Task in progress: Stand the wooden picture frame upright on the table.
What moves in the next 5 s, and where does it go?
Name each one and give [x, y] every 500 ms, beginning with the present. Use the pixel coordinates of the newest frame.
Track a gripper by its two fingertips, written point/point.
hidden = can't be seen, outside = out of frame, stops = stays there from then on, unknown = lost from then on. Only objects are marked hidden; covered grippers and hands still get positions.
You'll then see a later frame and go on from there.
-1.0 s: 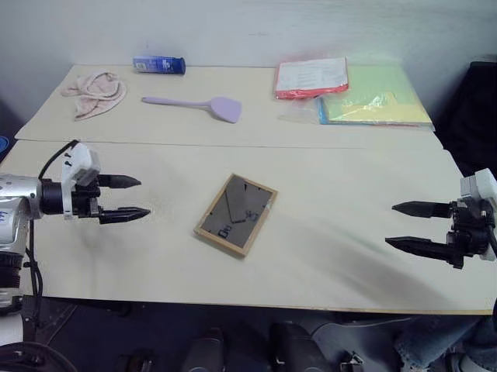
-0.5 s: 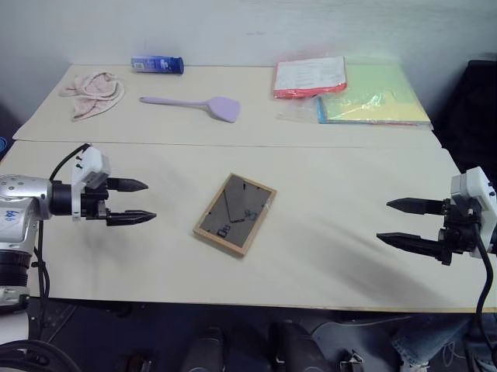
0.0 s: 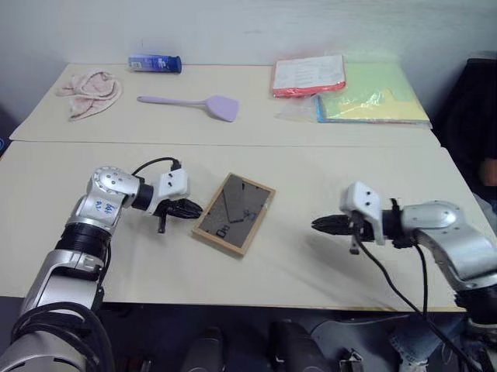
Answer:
wooden picture frame: [235, 215] [253, 220] [256, 221] [255, 217] [254, 205] [262, 199] [270, 193] [272, 190] [267, 185] [258, 184] [266, 164]
left gripper: [203, 210]/[201, 214] [219, 233]/[219, 236] [233, 239]/[231, 242] [258, 236]/[254, 241] [255, 232]/[252, 237] [260, 230]/[257, 235] [265, 228]/[261, 233] [265, 226]/[261, 230] [262, 220]/[258, 224] [254, 211]/[250, 221] [185, 192]/[186, 226]
right gripper: [311, 223]/[312, 226] [300, 228]/[300, 230] [291, 232]/[292, 234] [287, 233]/[288, 236] [302, 232]/[302, 238] [295, 210]/[292, 234] [289, 189]/[283, 230] [285, 181]/[287, 218] [281, 171]/[283, 191] [272, 166]/[275, 172] [284, 177]/[273, 188]

